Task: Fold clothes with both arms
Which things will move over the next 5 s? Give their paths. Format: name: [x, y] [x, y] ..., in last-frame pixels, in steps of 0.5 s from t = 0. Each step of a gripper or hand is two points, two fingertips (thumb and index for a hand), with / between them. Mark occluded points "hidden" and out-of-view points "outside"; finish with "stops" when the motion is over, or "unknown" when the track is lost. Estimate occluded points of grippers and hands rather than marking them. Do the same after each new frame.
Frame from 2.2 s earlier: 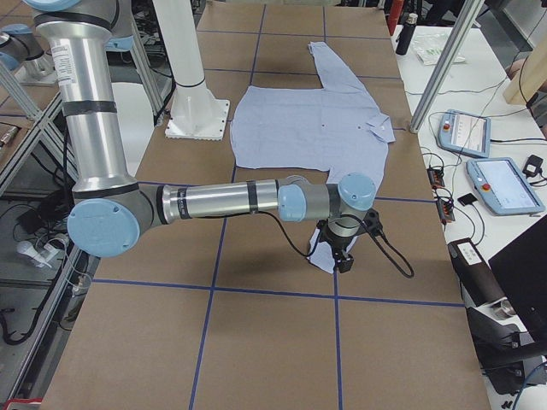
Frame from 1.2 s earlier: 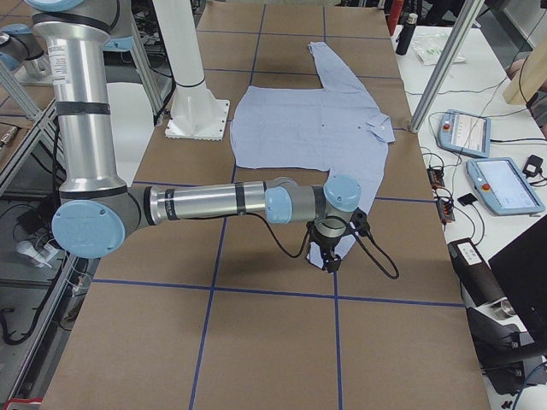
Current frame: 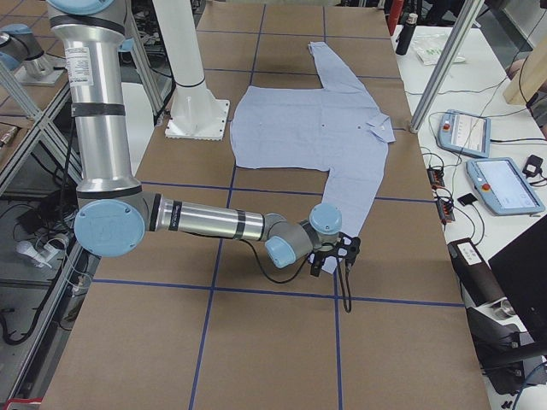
light blue long-sleeved shirt: [318, 138] [318, 138] [318, 138] [318, 138] [318, 137] [317, 135] [316, 131] [315, 126] [314, 124] stops
robot's right gripper: [325, 247]/[317, 270] [321, 245]/[311, 264] [319, 247]/[309, 265] [317, 251]/[309, 265] [314, 254]/[313, 255] [323, 221]/[323, 222] [344, 166]/[343, 166] [348, 125]/[348, 126] [349, 100]/[349, 100] [347, 92]/[347, 92] [346, 90]/[346, 93]

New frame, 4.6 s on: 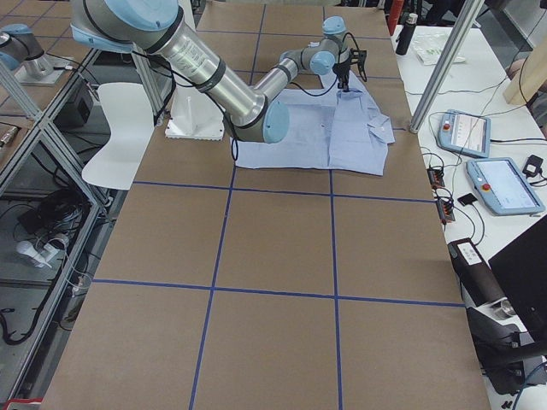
robot's left gripper: outside outside/[325, 3] [332, 8]/[326, 13] [331, 20]/[327, 26] [329, 33]/[326, 39] [320, 34]/[322, 39] [315, 39]/[318, 43] [312, 44]/[314, 48] [313, 46]/[313, 47] [318, 49]/[318, 49] [345, 52]/[345, 52]
robot's right gripper: [346, 91]/[346, 92] [347, 88]/[345, 93] [349, 62]/[342, 77] [346, 67]/[337, 83] [349, 75]/[339, 92] [350, 75]/[340, 92] [350, 75]/[340, 92] [350, 75]/[341, 92] [350, 75]/[340, 92] [350, 78]/[341, 95] [357, 97]/[349, 114]

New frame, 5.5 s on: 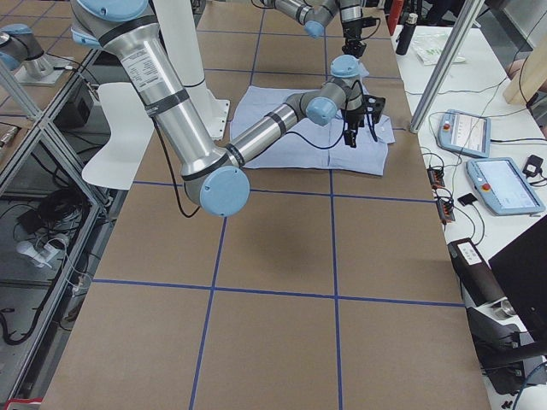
robot's left gripper: [355, 69]/[355, 69] [350, 90]/[350, 90] [345, 100]/[345, 100] [338, 100]/[347, 99] [330, 86]/[343, 82] [322, 75]/[334, 69] [323, 74]/[334, 68] [327, 68]/[336, 65] [329, 52]/[335, 51] stops
robot's right gripper: [361, 127]/[354, 146] [362, 149]/[355, 169] [363, 156]/[355, 176] [362, 155]/[355, 175] [350, 144]/[341, 163] [322, 129]/[311, 147] [312, 127]/[302, 144] [333, 119]/[323, 136] [350, 117]/[342, 134] [354, 125]/[347, 141] [353, 128]/[348, 143]

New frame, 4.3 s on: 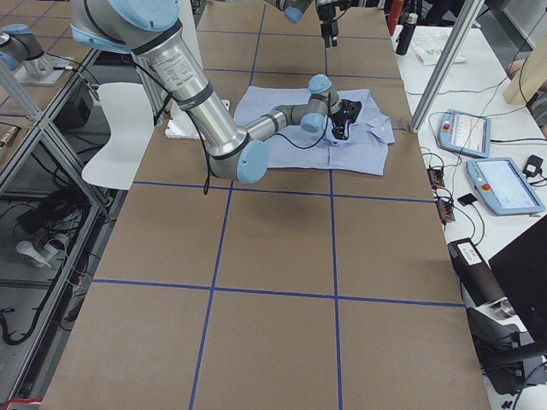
robot's right gripper: [353, 122]/[346, 139] [354, 128]/[348, 143] [353, 130]/[350, 144] [353, 134]/[351, 146] [353, 140]/[352, 143] [353, 142]/[353, 142] [361, 147]/[361, 147] [356, 153]/[356, 153] [352, 151]/[350, 157] [337, 147]/[332, 166] [313, 154]/[302, 172]

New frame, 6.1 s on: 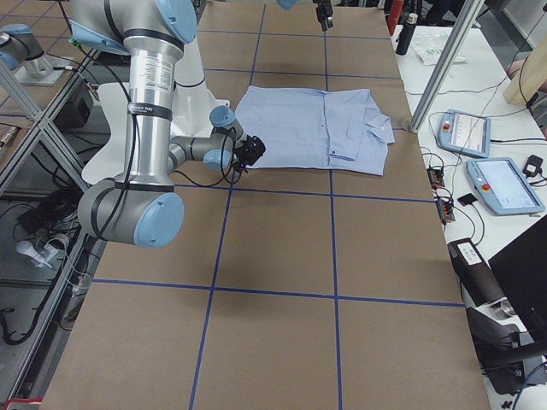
robot's left gripper: [325, 33]/[330, 30] [324, 32]/[329, 28] [324, 32]/[329, 29] [324, 32]/[329, 29] [324, 32]/[329, 29] [324, 32]/[329, 29] [325, 33]/[330, 29] [317, 42]/[321, 40] [283, 58]/[288, 58] [264, 72]/[269, 74] [260, 77]/[264, 81]
robot's right gripper: [261, 156]/[248, 171] [245, 151]/[232, 165] [243, 155]/[232, 166] [243, 158]/[233, 167] [241, 161]/[236, 167] [241, 162]/[237, 166] [239, 164]/[239, 164] [240, 158]/[239, 158] [240, 152]/[240, 153] stops

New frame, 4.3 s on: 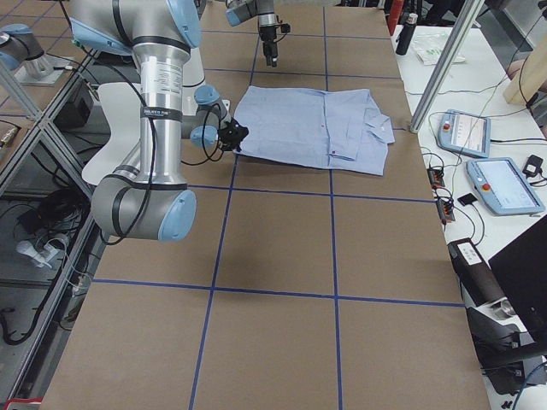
green-handled reacher stick: hidden hidden hidden hidden [33, 382] [35, 349] [37, 303] hidden hidden hidden hidden
hand on the left: outside outside outside outside [28, 378]/[27, 395] [26, 339]/[23, 354] [22, 284]/[17, 297] outside outside outside outside
robot's left gripper: [269, 67]/[274, 69] [262, 75]/[266, 78] [256, 80]/[260, 84] [251, 84]/[255, 88] [250, 86]/[254, 90] [249, 88]/[253, 91] [251, 89]/[251, 89] [248, 79]/[248, 79] [243, 73]/[243, 73] [256, 67]/[256, 67] [279, 57]/[279, 57]
robot's right gripper: [240, 151]/[239, 151] [241, 150]/[241, 150] [242, 150]/[241, 150] [242, 150]/[242, 150] [242, 151]/[241, 151] [242, 151]/[241, 151] [242, 150]/[242, 151] [243, 148]/[243, 149] [242, 143]/[242, 143] [259, 137]/[258, 137] [276, 138]/[275, 138]

